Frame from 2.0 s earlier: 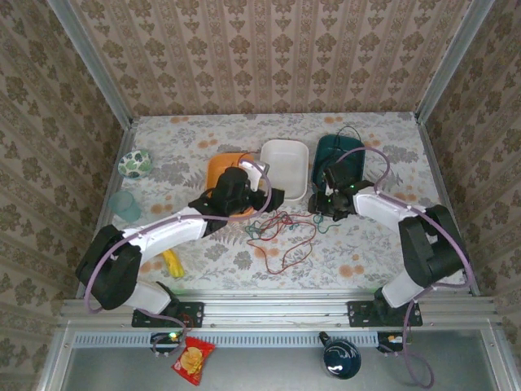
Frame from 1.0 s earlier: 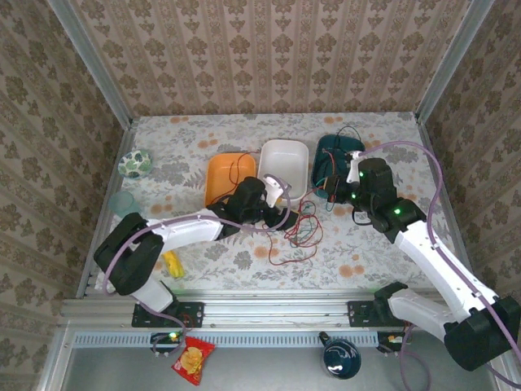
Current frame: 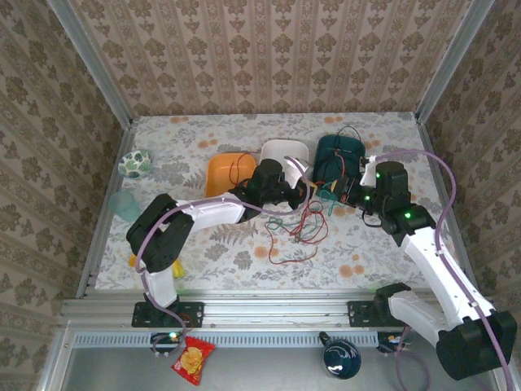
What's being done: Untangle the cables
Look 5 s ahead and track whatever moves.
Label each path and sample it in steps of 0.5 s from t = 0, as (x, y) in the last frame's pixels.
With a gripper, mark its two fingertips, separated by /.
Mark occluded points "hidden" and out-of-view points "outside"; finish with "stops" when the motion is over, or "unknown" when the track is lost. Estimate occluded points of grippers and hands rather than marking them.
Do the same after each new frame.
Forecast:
red cable: (321, 202) (312, 197) (315, 194) (298, 178) (265, 171) (238, 178) (237, 185) (234, 194) (234, 194) (233, 191) (232, 187)
green cable: (328, 198) (325, 189) (314, 198) (314, 209) (315, 217) stops
green cable: (310, 224) (310, 205) (307, 206) (307, 212) stops
robot's left gripper: (316, 188)/(316, 188) (309, 181)/(309, 181) (309, 184)/(309, 184) (277, 169)/(278, 169) (225, 144)/(225, 144) (212, 153)/(212, 153) (223, 187)/(223, 187) (222, 183)/(222, 183) (214, 170)/(238, 173) (256, 194)/(275, 202) (276, 211)/(286, 216)
robot's right gripper: (334, 185)/(334, 185) (314, 214)/(332, 218) (303, 218)/(312, 219) (315, 224)/(315, 224) (317, 223)/(317, 223) (315, 215)/(315, 215) (315, 217)/(315, 217) (317, 217)/(317, 217) (318, 215)/(318, 215) (323, 216)/(323, 216) (323, 216)/(323, 216)

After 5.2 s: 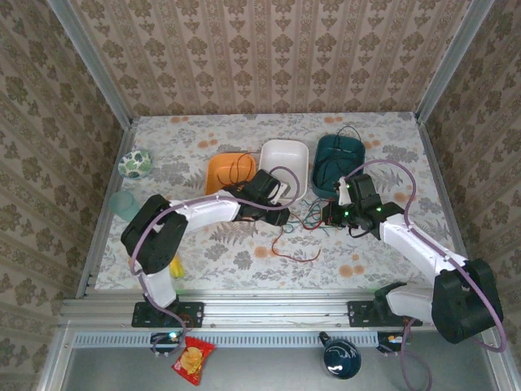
red cable: (294, 240) (291, 241) (288, 218) (263, 176) (241, 175) (235, 191) stops
red cable: (315, 216) (316, 217) (322, 219) (325, 219) (325, 219) (325, 219) (325, 219) (324, 219) (324, 217) (324, 213) (323, 209)
green cable: (318, 216) (317, 215) (316, 217) (316, 218) (316, 218) (316, 218) (316, 218) (316, 218) (318, 220) (322, 222) (326, 225)
green cable: (290, 226) (288, 226) (294, 235) (296, 239) (296, 239) (296, 239) (296, 239) (296, 239) (296, 237) (296, 235) (296, 233)
robot's left gripper: (277, 213)/(286, 217) (284, 216)/(284, 216) (283, 187)/(283, 188) (256, 152)/(256, 152) (215, 154)/(215, 154) (220, 173)/(220, 173) (222, 156)/(237, 163) (251, 138)/(275, 155) (301, 204)/(313, 225) (326, 205)/(334, 224) (328, 207)/(328, 208)
robot's right gripper: (323, 215)/(323, 215) (324, 217)/(325, 217) (331, 215)/(345, 221) (335, 214)/(349, 222) (334, 215)/(349, 222) (334, 214)/(349, 221) (333, 214)/(349, 221) (332, 216)/(347, 223) (342, 221)/(342, 221) (332, 204)/(332, 204) (328, 199)/(337, 207)

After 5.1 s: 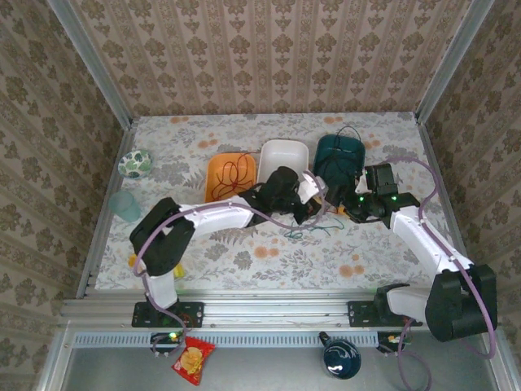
red cable: (323, 209) (313, 198) (313, 201) (292, 177) (266, 169) (231, 173) (233, 180) (234, 185) (233, 182) stops
green cable: (309, 218) (303, 206) (306, 212) (307, 209) (307, 209) (308, 209) (308, 209) (308, 209) (308, 209) (309, 210) (313, 213)
green cable: (296, 232) (282, 212) (288, 214) (286, 219) (286, 219) (286, 219) (286, 219) (286, 219) (286, 219) (286, 219) hidden
robot's left gripper: (322, 204)/(322, 204) (313, 184)/(313, 184) (314, 183)/(314, 183) (294, 165)/(295, 165) (261, 136)/(261, 136) (223, 150)/(223, 150) (242, 180)/(242, 180) (234, 173)/(251, 177) (268, 192)/(283, 205) (297, 212)/(308, 227) (308, 213)/(318, 228)
robot's right gripper: (326, 199)/(339, 209) (315, 213)/(330, 220) (316, 222)/(332, 229) (319, 224)/(335, 230) (316, 215)/(332, 220) (314, 204)/(330, 208) (314, 206)/(330, 209) (315, 205)/(332, 209) (313, 211)/(330, 215) (327, 216)/(346, 219) (336, 218)/(336, 218)

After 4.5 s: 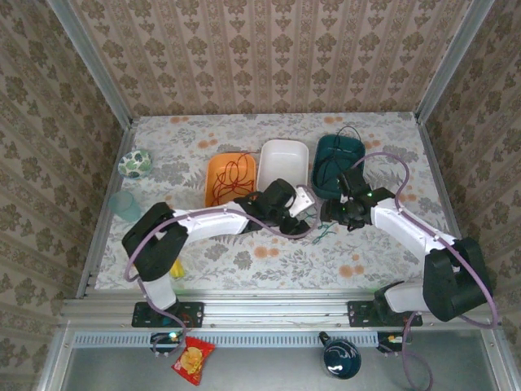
green cable: (325, 231) (322, 221) (324, 217) (317, 209) (318, 204) (304, 193) (298, 186) (296, 183) (286, 173) (287, 173) (289, 178)
robot's left gripper: (297, 212)/(307, 227) (308, 212)/(318, 228) (299, 205)/(309, 219) (307, 204)/(315, 218) (313, 199)/(315, 203) (301, 189)/(302, 189) (296, 186)/(296, 186) (295, 188)/(295, 188) (282, 184)/(282, 184) (275, 163)/(278, 163) (275, 163)/(289, 169)
robot's right gripper: (326, 216)/(345, 219) (335, 218)/(337, 219) (336, 208)/(336, 208) (319, 201)/(319, 201) (309, 202)/(309, 202) (308, 194)/(317, 199) (300, 194)/(309, 197) (305, 191)/(305, 191) (310, 180)/(321, 185) (324, 189)/(339, 195) (316, 209)/(331, 213)

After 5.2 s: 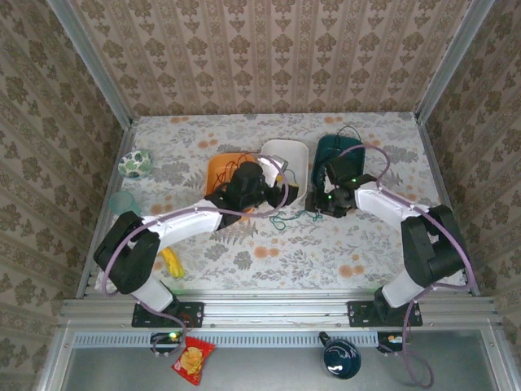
green cable: (310, 213) (309, 212) (310, 211) (318, 211) (319, 214) (316, 215) (313, 217) (308, 213) (304, 210) (305, 203) (311, 195)
green cable: (282, 220) (283, 222) (285, 223) (287, 218) (292, 218) (293, 218) (295, 218) (293, 218) (292, 218) (298, 213) (309, 205)
robot's left gripper: (281, 177)/(296, 186) (263, 186)/(280, 193) (272, 192)/(287, 202) (281, 199)/(293, 209) (289, 210)/(290, 211) (289, 212)/(289, 212) (290, 210)/(290, 210) (290, 210)/(290, 210) (288, 208)/(288, 208) (285, 206)/(285, 207) (281, 214)/(281, 214)
robot's right gripper: (309, 208)/(323, 211) (300, 216)/(304, 217) (307, 214)/(307, 214) (307, 208)/(307, 208) (307, 204)/(307, 204) (312, 198)/(312, 198) (300, 217)/(310, 220) (291, 220)/(302, 222) (294, 222)/(295, 222) (305, 204)/(305, 204) (311, 189)/(311, 189)

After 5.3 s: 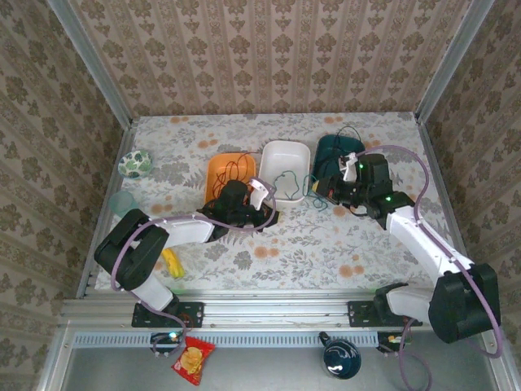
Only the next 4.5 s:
green cable: (314, 190) (317, 193) (330, 186) (310, 182) (290, 179) (282, 178) stops
green cable: (316, 200) (309, 201) (308, 203) (308, 203) (308, 204) (309, 204) (308, 204) (307, 204) (304, 206) (300, 209)
robot's left gripper: (280, 213)/(281, 214) (278, 208)/(285, 213) (278, 204)/(287, 211) (252, 190)/(268, 195) (243, 186)/(261, 191) (244, 187)/(261, 192) (245, 188)/(263, 193) (261, 187)/(276, 195) (285, 190)/(297, 200) (292, 193)/(297, 198)
robot's right gripper: (314, 188)/(314, 188) (322, 201)/(322, 201) (331, 199)/(331, 199) (305, 175)/(305, 175) (296, 180)/(307, 182) (310, 210)/(322, 213) (310, 210)/(314, 211) (322, 215)/(322, 215) (309, 215)/(309, 215) (298, 216)/(298, 216)

